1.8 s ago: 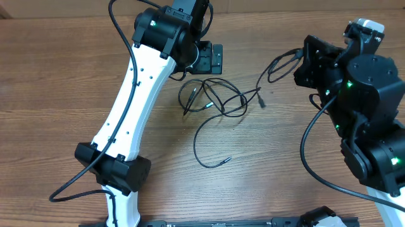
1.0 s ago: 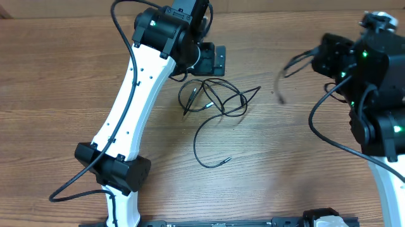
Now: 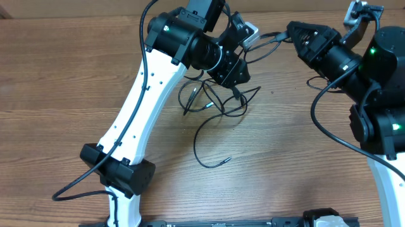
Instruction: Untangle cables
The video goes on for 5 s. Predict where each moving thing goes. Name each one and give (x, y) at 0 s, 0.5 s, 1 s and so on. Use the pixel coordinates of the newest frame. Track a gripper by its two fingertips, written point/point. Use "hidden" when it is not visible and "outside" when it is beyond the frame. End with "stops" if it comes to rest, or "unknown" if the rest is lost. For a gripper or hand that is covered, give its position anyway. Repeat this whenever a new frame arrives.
black USB cable: (258, 55) (258, 57) (261, 65) (265, 72) (266, 70) (256, 67) (249, 56) (245, 63) (240, 70) (233, 71) (236, 73)
robot's left gripper: (239, 70)/(248, 79) (229, 66)/(229, 66) (223, 63)/(223, 63) (211, 70)/(211, 70) (181, 68)/(181, 68) (173, 65)/(173, 65) (169, 53)/(169, 53) (174, 44)/(174, 44) (159, 51)/(159, 51) (176, 32)/(176, 32) (193, 41)/(193, 41)
robot's right gripper: (291, 34)/(291, 34) (296, 38)/(297, 38) (291, 42)/(312, 58) (294, 39)/(321, 58) (301, 36)/(328, 57) (294, 34)/(314, 52) (290, 30)/(299, 37) (283, 55)/(288, 64) (276, 66)/(281, 68) (270, 75)/(281, 79) (252, 73)/(264, 68)

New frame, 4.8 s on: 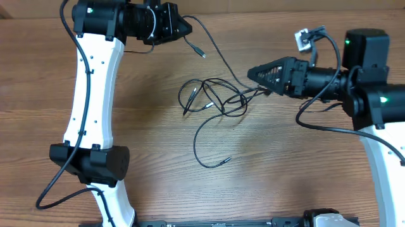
black USB cable: (229, 71) (246, 78) (263, 84) (266, 90) (271, 92) (271, 88) (273, 82) (278, 79) (280, 74) (281, 69) (294, 65)
black cable with silver plugs: (218, 113) (218, 113) (218, 113) (218, 114) (218, 114) (218, 114) (218, 114) (219, 114) (220, 115) (220, 115) (233, 116)
black cable with dark plugs: (216, 97) (217, 97) (218, 98) (218, 98) (219, 99) (219, 99) (220, 99) (221, 99) (222, 100) (227, 102) (245, 107)
robot's left gripper: (192, 30)/(192, 30) (177, 53)/(203, 48) (207, 56)/(229, 63) (243, 68)/(261, 87) (267, 66)/(282, 90) (272, 55)/(285, 73) (276, 50)/(288, 66) (282, 50)/(282, 50) (284, 38)/(284, 38) (267, 22)/(267, 22) (262, 24)/(262, 24)
robot's right gripper: (252, 82)/(263, 81) (253, 67)/(266, 62) (260, 48)/(276, 51) (264, 36)/(276, 45) (265, 31)/(275, 44) (268, 23)/(275, 39) (274, 10)/(275, 30) (282, 6)/(281, 27) (284, 13)/(285, 35) (282, 15)/(282, 32) (312, 21)/(305, 27)

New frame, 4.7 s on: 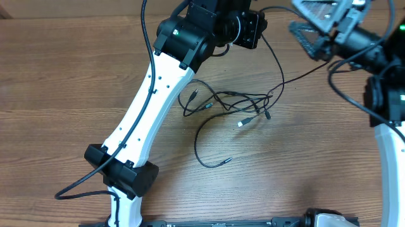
black USB cable: (286, 66) (299, 64) (282, 45) (244, 22) (233, 31) (221, 39) (251, 45) (282, 47) (322, 50) (355, 53) (359, 60)
black cable with silver plugs: (221, 115) (242, 117) (244, 112) (244, 119) stops
black cable with dark plugs: (229, 103) (256, 110) (248, 101) (247, 130) stops
robot's left gripper: (263, 24)/(263, 24) (264, 20)/(264, 20) outside outside (187, 3)/(187, 3) (196, 14)/(196, 14) (184, 14)/(208, 15) (177, 16)/(215, 19) (177, 18)/(215, 20) stops
robot's right gripper: (296, 13)/(293, 30) (312, 33)/(304, 29) (312, 38)/(303, 31) (313, 34)/(305, 29) (309, 21)/(302, 24) (309, 15)/(307, 16) (314, 6)/(313, 6) outside outside (369, 8)/(373, 16) (370, 29)/(387, 51)

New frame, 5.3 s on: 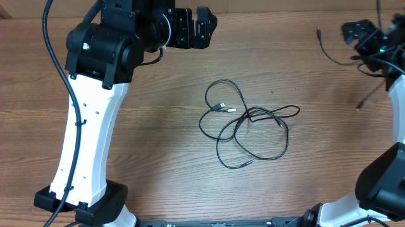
black USB cable: (361, 64) (355, 63) (356, 64) (358, 65) (358, 65) (358, 64) (358, 64) (358, 64) (356, 62) (354, 59) (351, 58)
robot's left gripper: (178, 20)/(215, 23) (178, 23)/(216, 26) (178, 24)/(216, 26) (178, 24)/(216, 26) (178, 24)/(216, 26) (178, 27)/(215, 29) (177, 34)/(214, 35) stops
robot's right gripper: (339, 30)/(357, 46) (322, 32)/(337, 47) (302, 45)/(309, 52) (330, 34)/(342, 53) (372, 50)/(396, 73) (356, 71)/(382, 85) (355, 79)/(372, 87) (352, 83)/(362, 88) (357, 81)/(357, 81) (366, 18)/(371, 23) (339, 33)/(360, 49)

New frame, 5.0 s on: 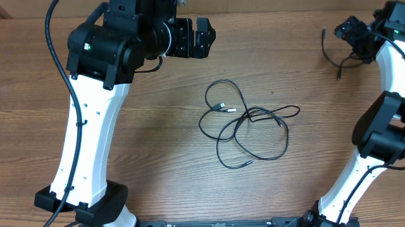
black USB cable: (351, 58) (351, 58) (351, 58) (351, 56) (354, 48) (356, 45) (359, 46) stops
robot's right gripper: (338, 32)/(359, 48) (350, 41)/(373, 57) (340, 59)/(354, 68) (337, 60)/(344, 65) (332, 49)/(332, 49) (327, 26)/(347, 41) (356, 44)/(377, 64) (394, 26)/outside (388, 35)/outside (381, 49)/(402, 67) (381, 47)/(387, 52)

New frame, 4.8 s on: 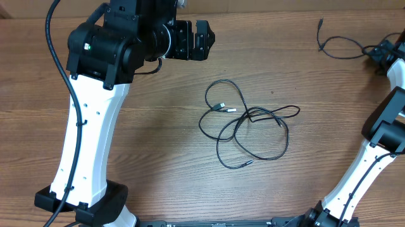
black cable with silver plugs: (245, 119) (245, 119) (245, 119) (245, 119) (245, 119) (245, 119) (245, 119) (245, 119) (245, 119) (243, 118) (245, 102)
black cable with dark plugs: (247, 130) (247, 130) (247, 130) (247, 130) (247, 130) (247, 130) (247, 130) (247, 130) (247, 130) (247, 129) (245, 115)
robot's left gripper: (176, 37)/(213, 39) (176, 37)/(213, 39) (176, 37)/(213, 39) (176, 37)/(213, 39) (176, 37)/(213, 39) (176, 37)/(213, 39) (176, 37)/(213, 39) (176, 39)/(213, 41) (176, 39)/(213, 41) (176, 39)/(213, 41) (176, 47)/(213, 48)
robot's right gripper: (380, 50)/(396, 64) (375, 40)/(381, 46) (375, 22)/(395, 42) (375, 34)/(394, 63) (304, 57)/(327, 78) (278, 101)/(310, 113) (269, 113)/(299, 126) (268, 104)/(292, 126) (278, 111)/(290, 121) (278, 102)/(278, 102) (257, 63)/(257, 63)

